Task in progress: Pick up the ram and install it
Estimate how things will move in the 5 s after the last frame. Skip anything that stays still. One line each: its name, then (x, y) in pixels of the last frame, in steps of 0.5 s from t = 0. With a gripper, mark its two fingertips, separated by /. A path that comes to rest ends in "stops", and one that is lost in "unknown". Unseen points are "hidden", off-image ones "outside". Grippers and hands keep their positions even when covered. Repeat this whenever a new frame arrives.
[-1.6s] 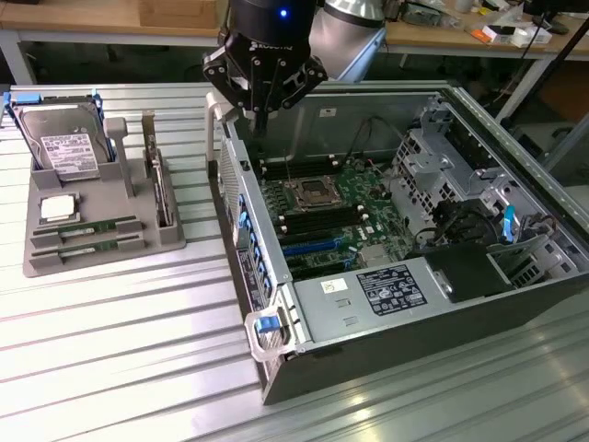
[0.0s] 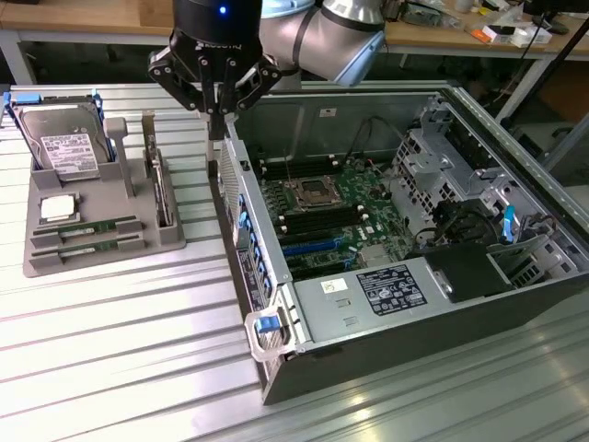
gripper: (220, 135)/(220, 135) (208, 136)/(207, 136) (193, 137)/(193, 137) (183, 138)/(183, 138) (174, 138)/(173, 138) (160, 139)/(160, 139) (151, 140)/(150, 140) (142, 140)/(142, 140) (136, 141)/(135, 141) (127, 141)/(127, 141) (120, 142)/(119, 142)

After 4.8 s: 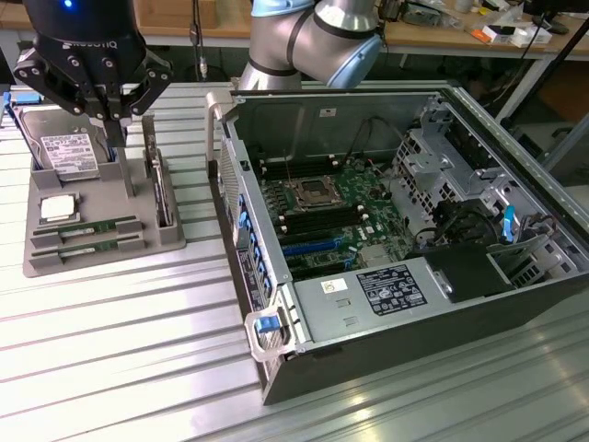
gripper: (124, 142)/(123, 142) (115, 142)/(114, 142) (105, 143)/(104, 143) (92, 144)/(92, 144) stops

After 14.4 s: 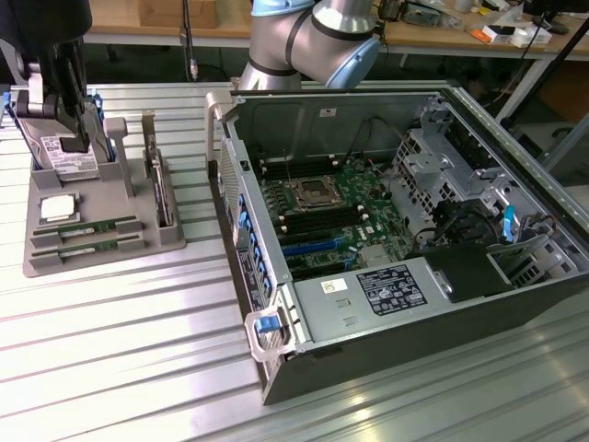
gripper: (79, 147)/(78, 147) (78, 147)/(78, 147) (80, 141)/(77, 154) (80, 141)/(77, 155) (82, 147)/(79, 160) (84, 152)/(81, 166) (86, 158)/(83, 171) (87, 163)/(85, 176) (88, 166)/(86, 179) (89, 169)/(87, 182) (90, 171)/(88, 184)

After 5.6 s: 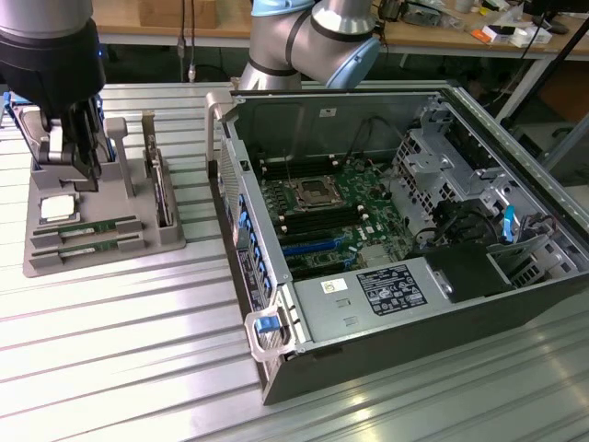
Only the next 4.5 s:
gripper: (92, 175)/(89, 188) (92, 177)/(90, 190) (93, 180)/(91, 193) (94, 183)/(92, 196) (95, 185)/(93, 198) (96, 188)/(94, 201) (97, 190)/(95, 203) (98, 193)/(96, 206) (99, 196)/(97, 209) (100, 199)/(98, 212)

